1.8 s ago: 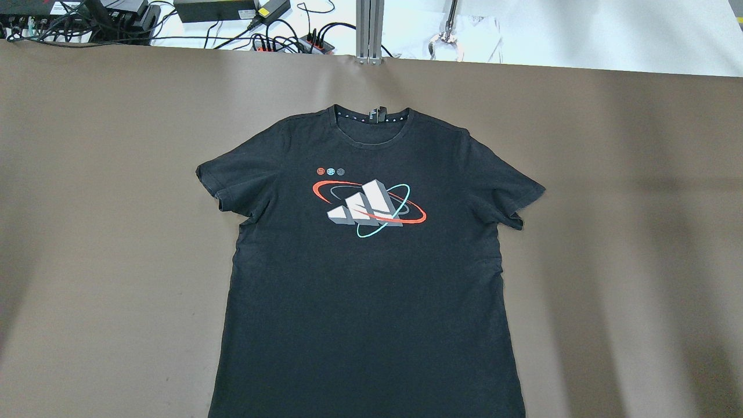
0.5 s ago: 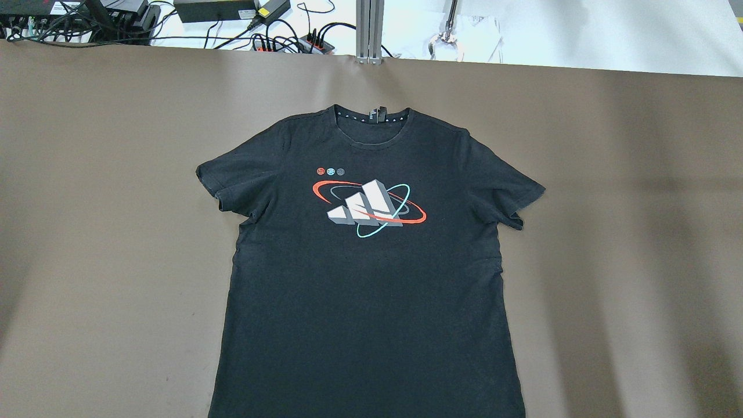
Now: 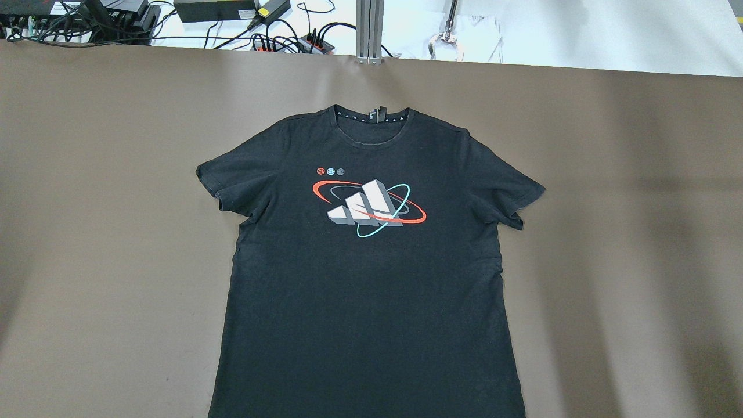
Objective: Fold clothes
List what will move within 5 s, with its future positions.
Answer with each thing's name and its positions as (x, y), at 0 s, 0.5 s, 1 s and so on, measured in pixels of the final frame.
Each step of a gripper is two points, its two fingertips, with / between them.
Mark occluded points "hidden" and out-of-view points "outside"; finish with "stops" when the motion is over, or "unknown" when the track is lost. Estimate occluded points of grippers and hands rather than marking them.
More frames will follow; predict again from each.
robot's right gripper: outside (650, 167)/(692, 156) (571, 182)/(605, 176) (547, 185)/(576, 182) (540, 189)/(567, 186) (538, 190)/(559, 189) (535, 192)/(553, 191) (537, 188)/(537, 188) (504, 171)/(505, 171) (448, 170)/(448, 170) (435, 167)/(435, 167)

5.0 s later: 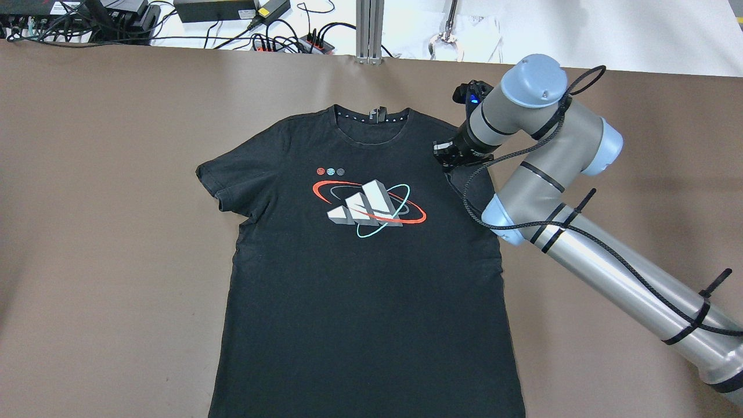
robot's right gripper: (435, 167)/(435, 167) (422, 172)/(422, 172) (417, 170)/(418, 170) (411, 169)/(436, 172) (434, 184)/(469, 188) (441, 219)/(476, 224) (437, 239)/(473, 245) (439, 225)/(476, 232) (423, 192)/(460, 198) (423, 187)/(460, 193) (419, 207)/(455, 212)

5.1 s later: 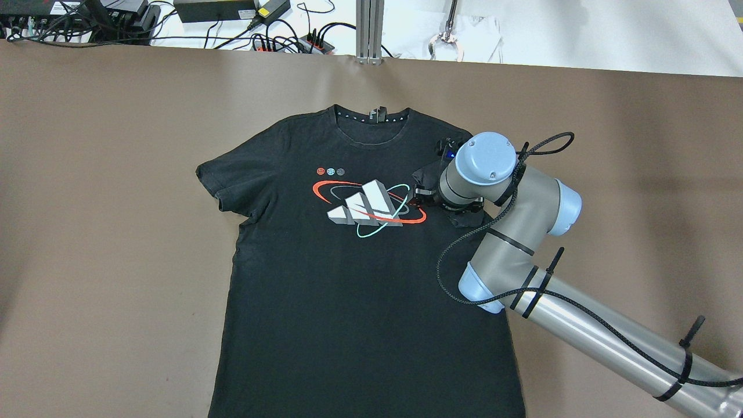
robot's left gripper: outside outside outside outside (76, 148)/(111, 152) (162, 152)/(182, 155) (195, 163)/(208, 164) (195, 169)/(207, 171) (197, 172)/(208, 174) (213, 165)/(214, 166) (263, 155)/(264, 155)
robot's right gripper: (419, 213)/(456, 217) (436, 227)/(472, 232) (441, 238)/(479, 243) (449, 240)/(489, 246) (452, 233)/(493, 239) (457, 219)/(497, 225) stops

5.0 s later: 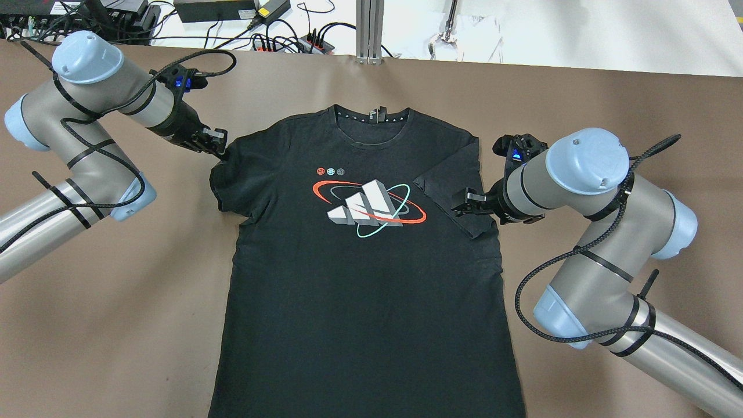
robot's left gripper: (265, 155)/(265, 155) (298, 148)/(298, 148) (319, 162)/(320, 162) (326, 158)/(327, 158) (322, 143)/(323, 143) (316, 143)/(330, 138) (304, 170)/(340, 157) (282, 191)/(317, 179) (272, 202)/(307, 191) (244, 246)/(281, 234) (230, 281)/(268, 266)
robot's right gripper: (461, 214)/(501, 222) (462, 217)/(503, 224) (460, 220)/(501, 226) (460, 220)/(500, 227) (462, 221)/(503, 228) (463, 224)/(503, 231) (461, 226)/(502, 234) (457, 231)/(497, 240) (455, 237)/(496, 246) (463, 272)/(504, 284) (482, 348)/(523, 367)

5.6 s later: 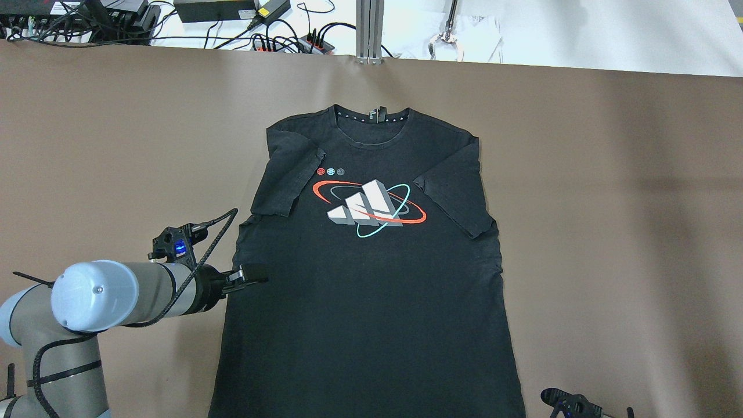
robot's left gripper: (228, 292)/(267, 276) (229, 295)/(268, 280) (228, 294)/(266, 279) (226, 315)/(263, 296) (204, 383)/(239, 365) outside/(233, 415) outside outside outside outside (182, 404)/(183, 404)

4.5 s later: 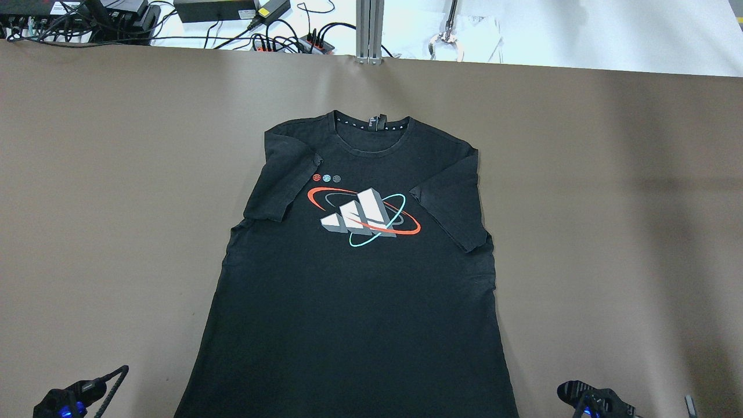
black printed T-shirt: (358, 279) (358, 275) (360, 256) (364, 227) (366, 213) (361, 206) (361, 197) (360, 188) stops
robot's left gripper: outside (183, 400)/(184, 399) (203, 299)/(204, 299) (198, 218)/(199, 218) (211, 172)/(212, 172) (233, 132)/(234, 132) (243, 113)/(244, 112) (226, 88)/(234, 84) (211, 77)/(233, 67) (209, 70)/(231, 59) (210, 68)/(233, 57)
robot's right gripper: outside outside (524, 320)/(524, 320) (543, 233)/(543, 233) (520, 182)/(521, 182) (498, 149)/(498, 149) (500, 141)/(501, 142) (488, 125)/(509, 131) (481, 166)/(506, 176) (464, 238)/(490, 254) (470, 256)/(490, 271)

